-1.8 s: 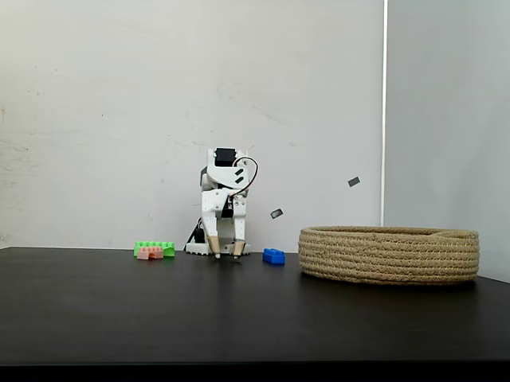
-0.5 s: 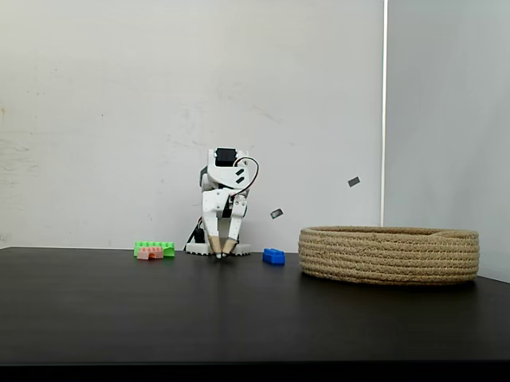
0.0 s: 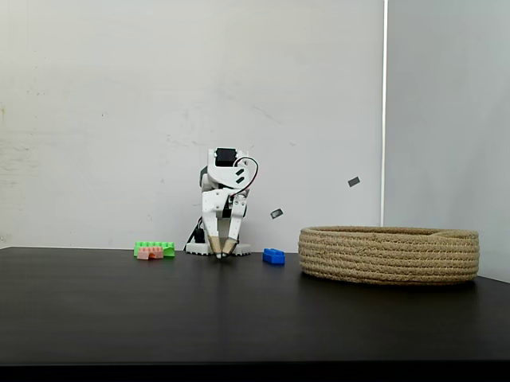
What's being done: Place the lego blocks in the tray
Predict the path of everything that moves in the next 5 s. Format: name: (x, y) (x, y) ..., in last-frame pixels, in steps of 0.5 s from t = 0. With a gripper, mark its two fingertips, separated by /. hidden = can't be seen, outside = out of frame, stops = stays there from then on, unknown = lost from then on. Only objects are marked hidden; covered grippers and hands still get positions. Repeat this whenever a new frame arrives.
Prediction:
blue lego block: (273, 256) (273, 256) (273, 256) (273, 256) (273, 256) (273, 256) (273, 256) (269, 255) (287, 195) (326, 201) hidden
gripper: (220, 260)/(220, 260) (223, 239)/(241, 239) (242, 235)/(276, 232) (253, 241)/(286, 239) (254, 250)/(287, 249) (258, 257)/(290, 256) (258, 265)/(288, 264) (265, 266)/(275, 265) (282, 199)/(292, 197) (318, 211)/(329, 208) (311, 215)/(364, 204)

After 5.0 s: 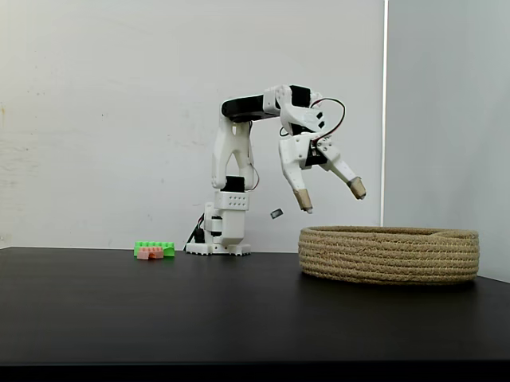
pink lego block: (150, 253) (150, 253) (150, 253) (150, 253) (150, 253) (149, 252) (149, 249) (173, 221) (255, 192) hidden hidden
gripper: (311, 215)/(364, 204) (220, 191)/(270, 186) (142, 215)/(181, 217) (138, 225)/(177, 229) (130, 244)/(165, 248) (131, 256)/(159, 260) (131, 261)/(138, 262) (150, 219)/(159, 219) (270, 190)/(281, 189) (319, 218)/(340, 214) (273, 211)/(326, 200)

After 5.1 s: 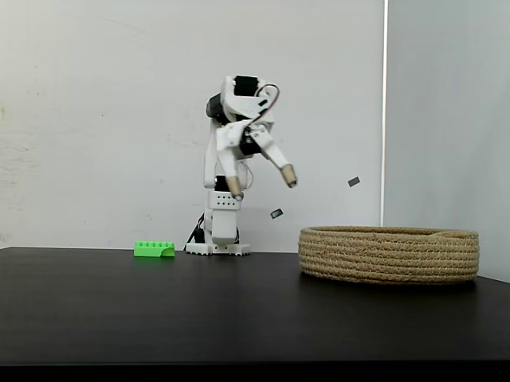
green lego block: (154, 249) (154, 249) (154, 249) (154, 249) (154, 249) (154, 249) (154, 249) (145, 223) (229, 148) hidden hidden
gripper: (246, 201)/(297, 189) (133, 216)/(152, 210) (132, 230)/(142, 229) (140, 240)/(147, 241) (142, 249)/(145, 251) (142, 259)/(144, 263) (141, 264)/(141, 266) (136, 236)/(138, 236) (229, 155)/(239, 150) (337, 176)/(359, 168) (265, 182)/(281, 178)

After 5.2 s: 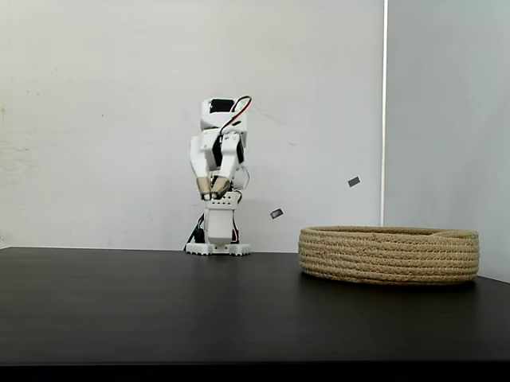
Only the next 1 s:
gripper: (214, 190)/(214, 190) (207, 250)/(207, 250) (218, 261)/(218, 261)

